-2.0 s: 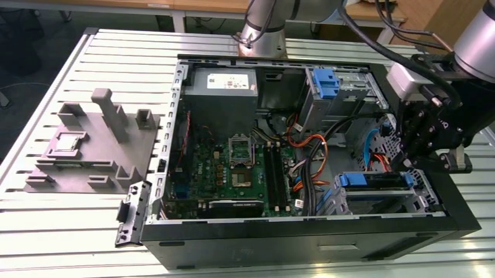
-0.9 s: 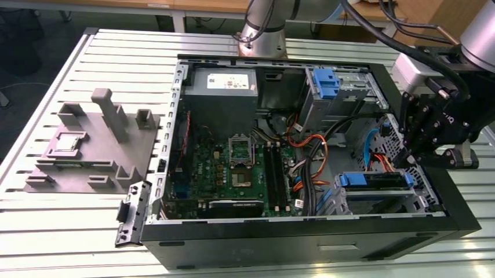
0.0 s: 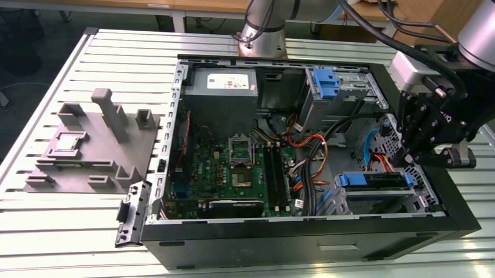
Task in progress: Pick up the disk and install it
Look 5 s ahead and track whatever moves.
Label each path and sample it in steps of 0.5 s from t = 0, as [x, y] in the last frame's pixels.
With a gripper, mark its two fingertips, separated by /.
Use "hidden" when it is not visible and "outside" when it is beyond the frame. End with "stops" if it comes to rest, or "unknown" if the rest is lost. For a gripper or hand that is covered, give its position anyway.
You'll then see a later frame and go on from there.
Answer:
gripper: [399, 164]/[399, 164] [402, 160]/[402, 160] [401, 153]/[402, 153] [400, 149]/[400, 150] [399, 145]/[399, 145] [397, 141]/[397, 141] [396, 138]/[396, 138] stops

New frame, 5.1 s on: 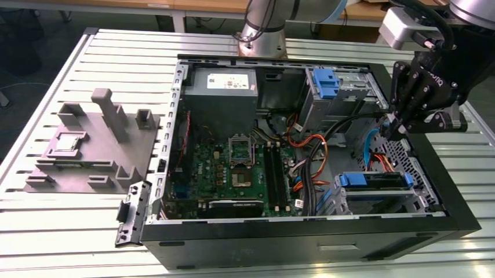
gripper: [393, 137]/[393, 137] [393, 136]/[393, 136] [392, 134]/[392, 134] [392, 133]/[392, 133] [392, 133]/[392, 133] [390, 131]/[390, 131] [387, 130]/[387, 130] [386, 127]/[386, 127] [386, 125]/[386, 125] [385, 123]/[385, 123] [385, 121]/[386, 123]

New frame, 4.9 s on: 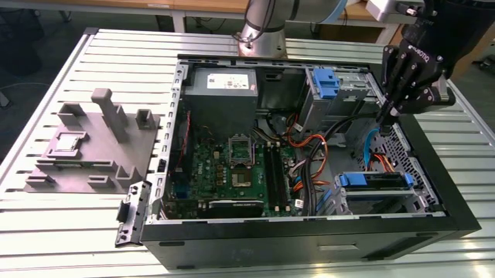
gripper: [385, 121]/[385, 121] [386, 123]/[388, 126] [385, 125]/[387, 129] [385, 124]/[387, 127] [386, 122]/[388, 125] [386, 120]/[388, 123] [383, 120]/[387, 126] [381, 122]/[387, 130] [382, 126]/[389, 134] [383, 132]/[387, 136] [383, 136]/[385, 139]

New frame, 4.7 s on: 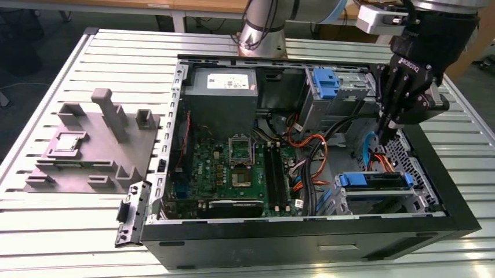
gripper: [383, 134]/[385, 137] [383, 138]/[385, 140] [382, 140]/[386, 145] [383, 142]/[385, 144] [383, 144]/[384, 146] [381, 145]/[383, 148] [380, 147]/[382, 149] [379, 148]/[381, 151] [378, 149]/[380, 152] stops

